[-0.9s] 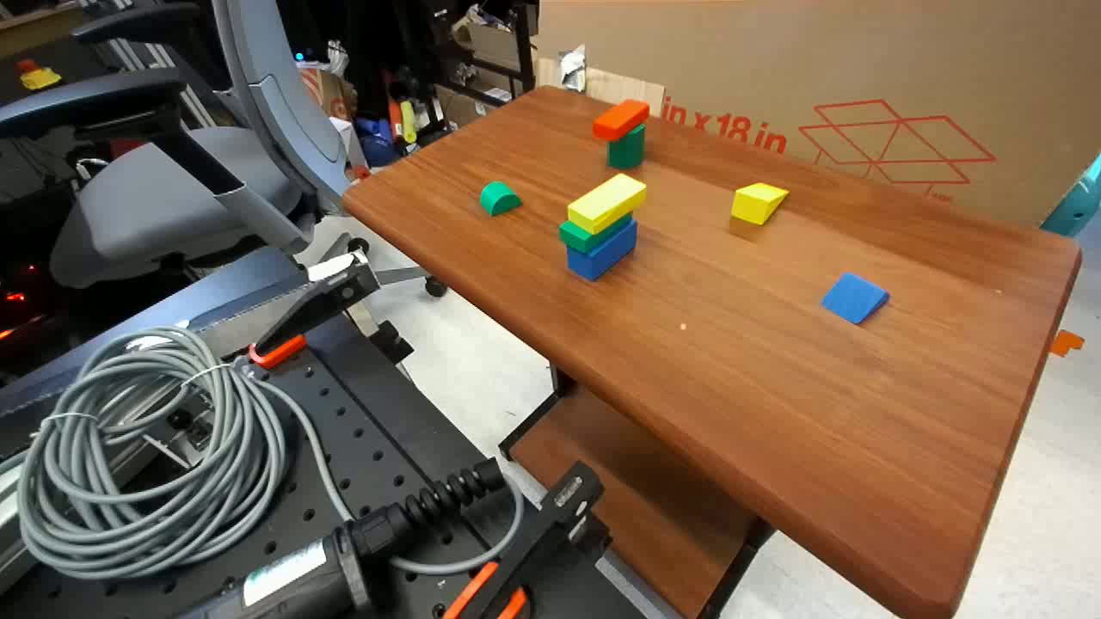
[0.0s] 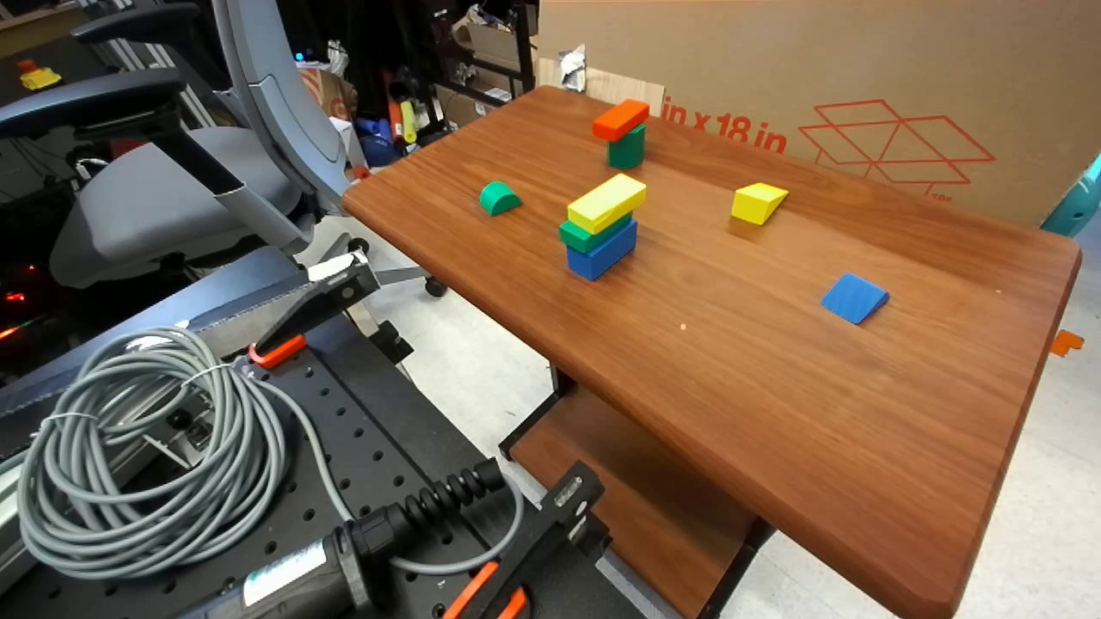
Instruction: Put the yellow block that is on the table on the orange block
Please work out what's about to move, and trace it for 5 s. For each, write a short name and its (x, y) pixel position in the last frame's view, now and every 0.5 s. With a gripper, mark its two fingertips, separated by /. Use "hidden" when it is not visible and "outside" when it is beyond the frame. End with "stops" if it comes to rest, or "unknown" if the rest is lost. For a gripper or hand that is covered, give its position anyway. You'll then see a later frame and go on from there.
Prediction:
black two-finger gripper: outside outside outside outside outside (778, 0)/(936, 19) (763, 31)/(911, 57) (744, 88)/(872, 121) (736, 131)/(847, 165) (728, 157)/(830, 193) (735, 183)/(814, 211)

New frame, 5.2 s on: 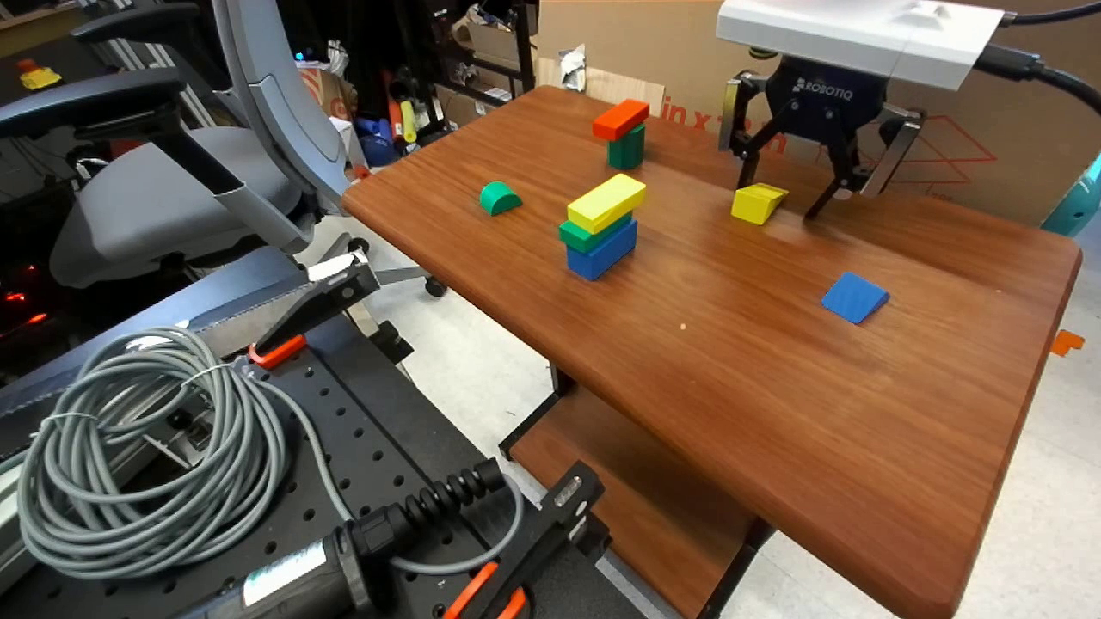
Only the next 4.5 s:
yellow triangular block: (759, 203) (750, 205) (704, 169) (641, 111) (606, 82) (604, 71) (611, 85) (612, 101) (618, 107) (619, 107)
black two-finger gripper: (741, 194)/(809, 217) (735, 198)/(775, 210) (691, 161)/(730, 172) (630, 102)/(670, 111) (599, 74)/(636, 82) (599, 64)/(634, 72) (608, 79)/(639, 87) (610, 94)/(640, 103) (603, 85)/(652, 97) (583, 60)/(664, 79)

